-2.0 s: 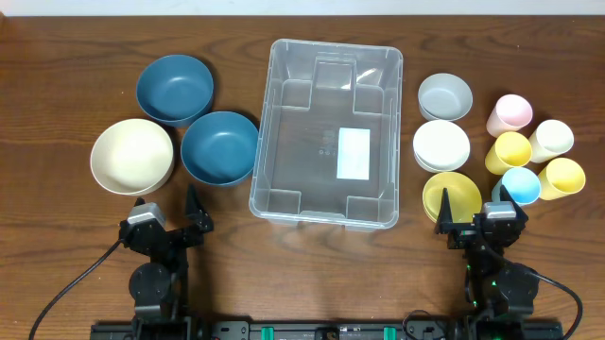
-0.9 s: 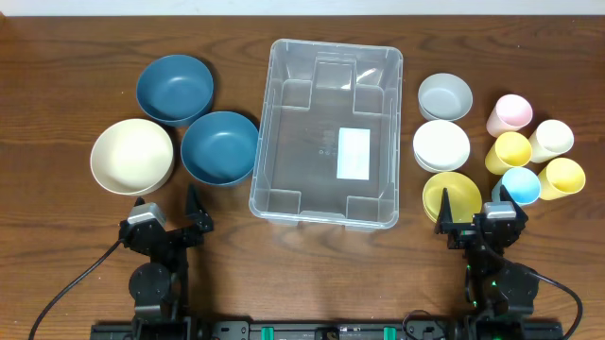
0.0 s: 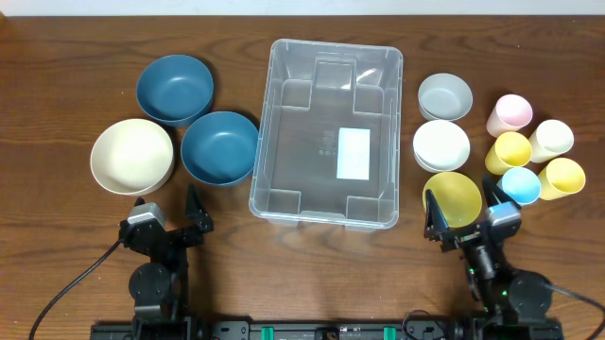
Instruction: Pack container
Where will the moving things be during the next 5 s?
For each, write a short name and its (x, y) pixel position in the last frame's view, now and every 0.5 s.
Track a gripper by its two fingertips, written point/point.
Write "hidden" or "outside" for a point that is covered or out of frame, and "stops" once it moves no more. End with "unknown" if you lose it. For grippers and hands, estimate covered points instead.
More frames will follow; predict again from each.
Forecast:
robot's left gripper: (142, 200)/(189, 187) (142, 200)/(189, 187) (142, 200)/(189, 187) (142, 200)/(189, 187) (144, 197)/(191, 185) (113, 181)/(166, 161) (94, 110)/(148, 87) (31, 183)/(64, 138) (83, 200)/(109, 169) (102, 197)/(112, 185) (106, 190)/(107, 189)
robot's right gripper: (429, 190)/(482, 175) (451, 139)/(506, 137) (441, 123)/(492, 124) stops

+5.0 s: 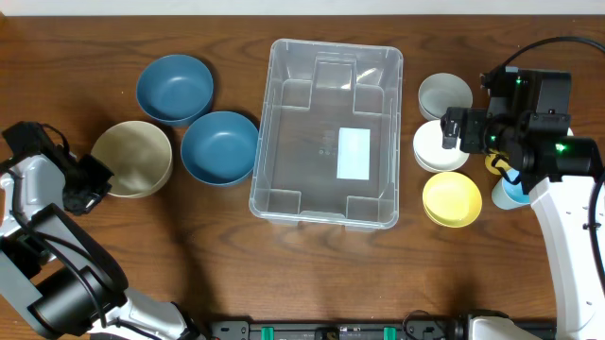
large cream bowl: (131, 160) (112, 148) (195, 107) (303, 59) (341, 75) (349, 95) (340, 110) (338, 117) stops
large blue bowl: (220, 148) (220, 148) (220, 148) (220, 148) (220, 148) (220, 148) (220, 148) (220, 148) (220, 148) (219, 154) (209, 143)
robot's left gripper: (106, 190)/(107, 189) (92, 188)/(93, 187) (98, 114)/(99, 114) (266, 53)/(267, 53) (311, 74)/(312, 74) (310, 84)/(311, 84) (291, 76)/(314, 80) (153, 92)/(181, 83) (169, 166)/(191, 153) (190, 171)/(191, 170) (167, 177)/(168, 177)

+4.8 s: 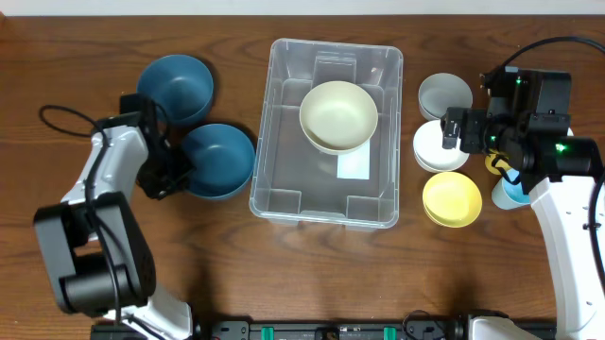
large blue bowl: (216, 161) (197, 116) (261, 100) (330, 107) (344, 112) stops
robot's left gripper: (184, 187)/(185, 186) (136, 141)/(137, 140) (233, 95)/(234, 95) (287, 103)/(288, 103) (291, 101)/(316, 104) (198, 67)/(228, 63) (116, 96)/(141, 74) (149, 125)/(168, 103) (155, 119)/(162, 110) (153, 121)/(160, 113) (155, 121)/(155, 120)

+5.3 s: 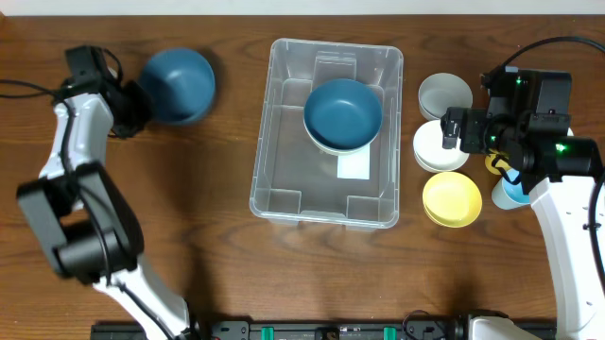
large blue bowl: (176, 87) (248, 67) (316, 76) (344, 101) (344, 110) stops
robot's left gripper: (147, 109)/(147, 108) (187, 63)/(188, 62) (278, 82)/(279, 82) (299, 89)/(301, 89) (274, 79)/(310, 79) (111, 92)/(162, 69) (62, 119)/(111, 87) stops
robot's right gripper: (443, 121)/(493, 122) (443, 121)/(493, 122) (443, 121)/(493, 122) (443, 121)/(493, 122) (443, 121)/(493, 122) (443, 121)/(493, 122) (443, 121)/(493, 122) (452, 122)/(505, 122) (456, 123)/(511, 121) (439, 173)/(488, 181) (445, 203)/(491, 221)

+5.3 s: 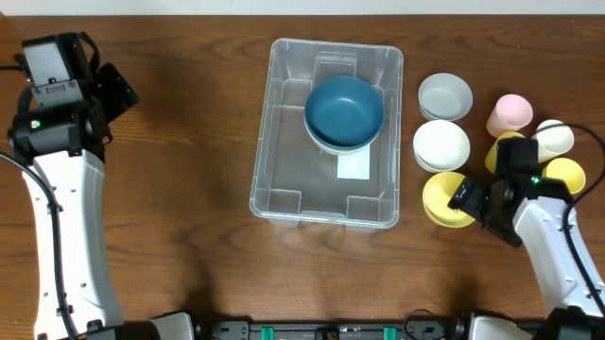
small yellow bowl: (452, 199) (451, 200) (447, 206) (442, 212) (455, 138) (316, 148) (309, 165) (302, 182) stops
robot's right gripper: (459, 204)/(501, 229) (461, 206)/(478, 217) (466, 219)/(469, 220) (470, 223)/(470, 223) (485, 143)/(485, 143) (342, 139)/(342, 139) (317, 162)/(317, 162) (312, 161)/(331, 152) (460, 143)/(493, 149) (475, 152)/(499, 165) (456, 162)/(476, 175)

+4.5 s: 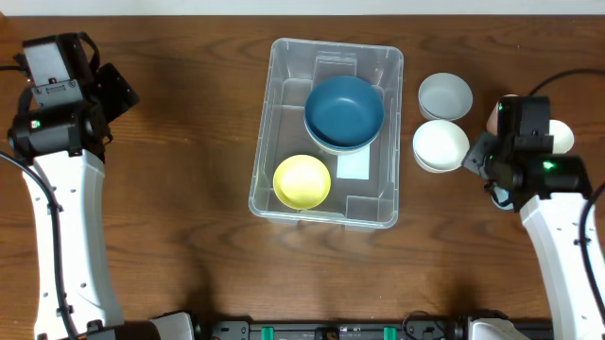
small white bowl: (441, 146) (441, 146) (441, 148) (435, 158) (407, 163) (365, 165) (322, 167) (304, 172) (301, 181) stops
robot's right gripper: (475, 152)/(499, 165) (456, 162)/(476, 175) (448, 167)/(465, 178) (453, 172)/(453, 172) (471, 152)/(471, 152) (412, 118)/(414, 118) (338, 144)/(339, 143) (317, 158)/(345, 150) (423, 119)/(456, 124) (469, 104)/(499, 122) (449, 104)/(474, 122)

